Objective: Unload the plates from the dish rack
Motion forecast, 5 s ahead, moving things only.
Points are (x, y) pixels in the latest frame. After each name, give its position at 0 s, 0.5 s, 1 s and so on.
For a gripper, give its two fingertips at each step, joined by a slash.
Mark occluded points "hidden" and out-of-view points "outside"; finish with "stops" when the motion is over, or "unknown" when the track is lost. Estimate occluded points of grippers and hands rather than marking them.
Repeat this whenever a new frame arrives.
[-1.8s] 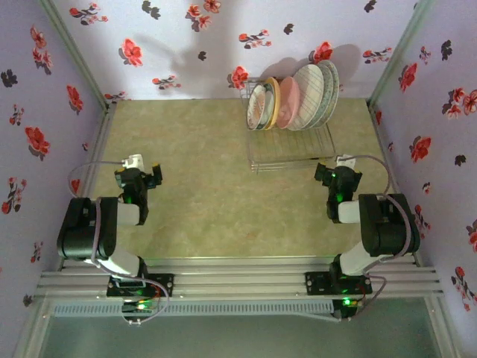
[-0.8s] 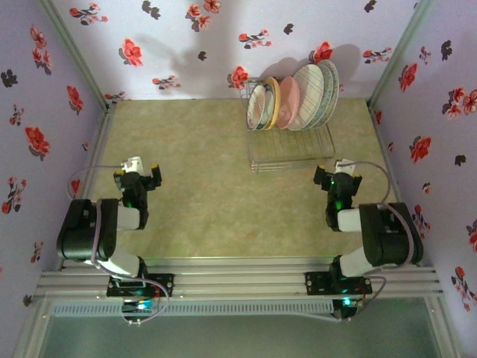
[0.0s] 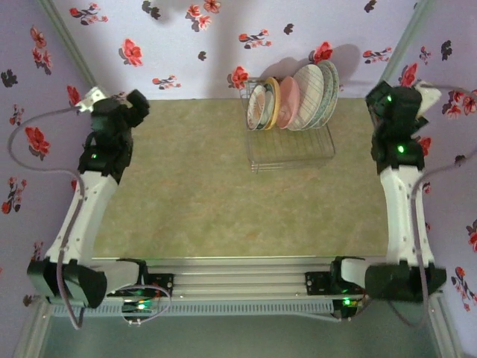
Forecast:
multicolored floral plate: (323, 94) (323, 94) (323, 94) (323, 94) (323, 94) (323, 94) (323, 94) (323, 94) (323, 94) (326, 92) (331, 87)
robot's left gripper: (110, 115)/(134, 95) (162, 141)/(188, 131) (168, 135)/(194, 128) (168, 134)/(194, 127) (169, 133)/(194, 126) stops
robot's right gripper: (387, 89)/(412, 112) (335, 117)/(357, 120) (330, 121)/(344, 122) (328, 118)/(339, 120) (329, 115)/(338, 116) (330, 111)/(338, 112) (329, 110)/(336, 112) (328, 109)/(333, 110) (330, 108)/(332, 108) (333, 106)/(334, 107) (344, 98)/(345, 98)

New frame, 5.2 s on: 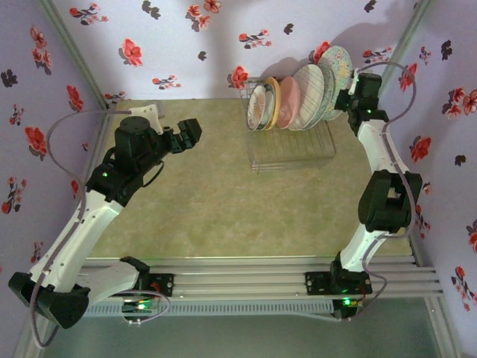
multicolored floral plate: (334, 84) (344, 75) (360, 71) (370, 71) (350, 72) (324, 76) (311, 83) (305, 86) (277, 94) (212, 109) (189, 124)
robot's left gripper: (171, 128)/(196, 122) (171, 128)/(197, 122) (179, 125)/(204, 119) (223, 117)/(240, 105) (271, 118)/(282, 103) (278, 110)/(286, 94) (283, 101)/(285, 95) (283, 92)/(283, 91) (253, 102)/(253, 101) (176, 118)/(176, 116) (175, 135)/(175, 133)
robot's right gripper: (348, 95)/(349, 95) (357, 88)/(358, 89) (371, 84)/(372, 84) (388, 93)/(389, 93) (361, 98)/(362, 99) (340, 103)/(341, 104) (330, 106)/(330, 107) (329, 107)/(329, 107) (322, 106)/(330, 117) (262, 120)/(277, 118) (232, 132)/(251, 122)

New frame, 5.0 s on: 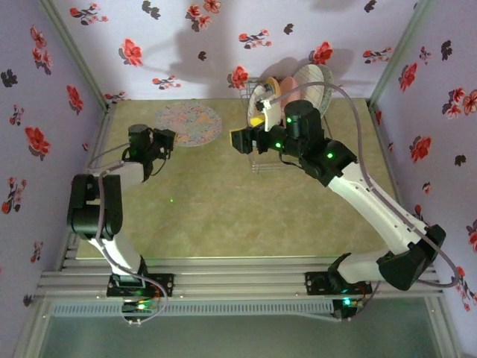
multicolored floral plate: (189, 124) (193, 127) (198, 126) (200, 127) (201, 128) stops
robot's left gripper: (175, 135)/(175, 134) (180, 139)/(180, 138) (187, 135)/(188, 134) (188, 138)/(190, 131) (187, 141)/(191, 130) (185, 151)/(191, 138) (182, 157)/(190, 142) (181, 137)/(192, 121) (211, 112)/(229, 112) (215, 109)/(234, 111) (215, 108)/(234, 110)
robot's right gripper: (232, 132)/(251, 122) (234, 130)/(254, 120) (237, 131)/(258, 121) (238, 130)/(260, 120) (251, 126)/(277, 119) (263, 119)/(289, 115) (326, 94)/(355, 100) (338, 87)/(357, 95) (329, 90)/(343, 95) (328, 93)/(338, 97) (326, 93)/(333, 96)

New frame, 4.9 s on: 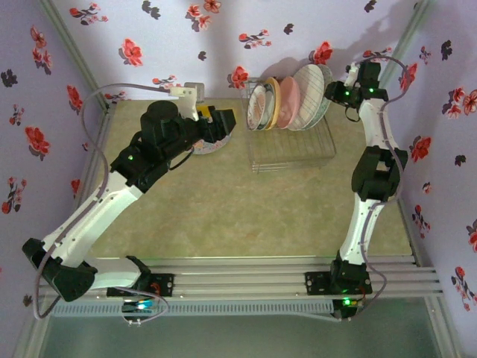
white speckled plate: (315, 97) (315, 97) (322, 90) (328, 83) (346, 78) (353, 84) (337, 92) (317, 90) (313, 84) (272, 81) (231, 83)
robot's left gripper: (215, 108)/(234, 110) (215, 108)/(234, 110) (215, 108)/(234, 110) (215, 108)/(234, 110) (215, 106)/(235, 108) (252, 110)/(267, 104) (280, 118)/(289, 105) (285, 113)/(290, 105) (282, 98)/(282, 97) (257, 95)/(257, 94) (204, 95)/(204, 94)
robot's right gripper: (327, 92)/(334, 95) (325, 92)/(327, 93) (327, 91)/(328, 92) (341, 79)/(343, 79) (359, 74)/(361, 74) (371, 86)/(372, 87) (360, 98)/(362, 99) (342, 98)/(343, 99) (339, 99)/(340, 100) (325, 96)/(337, 107) (273, 115)/(299, 108)

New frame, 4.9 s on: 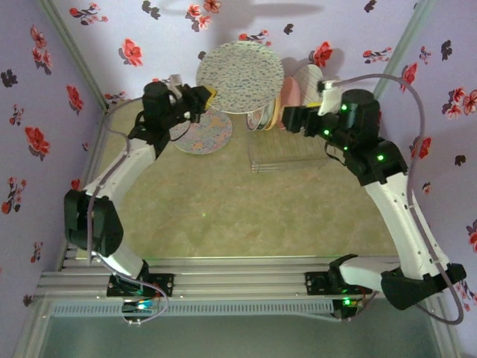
white speckled plate: (240, 78) (195, 105) (195, 127) (198, 133) (200, 130) stops
robot's left gripper: (214, 92)/(214, 92) (174, 120)/(174, 119) (175, 139)/(175, 138) (179, 145)/(179, 144) (180, 141)/(180, 140) (181, 141)/(182, 138) (181, 143)/(183, 136) (181, 147)/(184, 140) (180, 147)/(183, 140) (178, 148)/(185, 136) (174, 153)/(182, 139)
robot's right gripper: (286, 108)/(308, 106) (251, 131)/(278, 112) (245, 131)/(272, 112) (244, 131)/(271, 113) (243, 131)/(269, 114) (242, 132)/(268, 115) (241, 130)/(268, 114) (241, 130)/(268, 114) (242, 129)/(268, 114) (244, 128)/(271, 114) (277, 104)/(310, 97)

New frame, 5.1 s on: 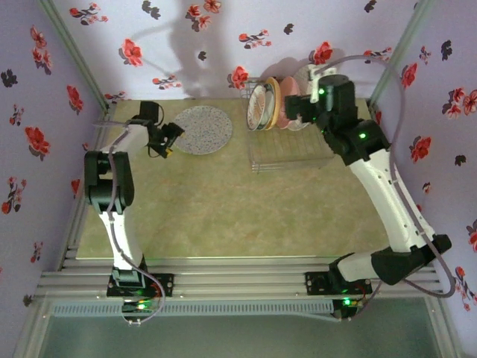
cream plaid plate: (305, 98) (305, 98) (305, 98) (305, 98) (304, 97) (303, 97) (305, 94) (319, 78) (333, 61) (320, 63) (289, 68)
robot's left gripper: (172, 150)/(182, 136) (196, 122)/(211, 111) (210, 121)/(227, 116) (205, 113)/(223, 110) (202, 111)/(219, 108) (200, 109)/(217, 106) (199, 110)/(217, 107) (199, 110)/(218, 106) (215, 111)/(233, 107) (242, 106)/(255, 97) (248, 101)/(254, 91)
robot's right gripper: (293, 98)/(328, 94) (329, 91)/(354, 100) (314, 99)/(331, 105) (314, 97)/(326, 101) (316, 94)/(323, 96) (318, 93)/(319, 93) (318, 90)/(319, 90) (332, 75)/(333, 75) (352, 61)/(353, 61) (347, 71)/(348, 72) (321, 79)/(322, 80)

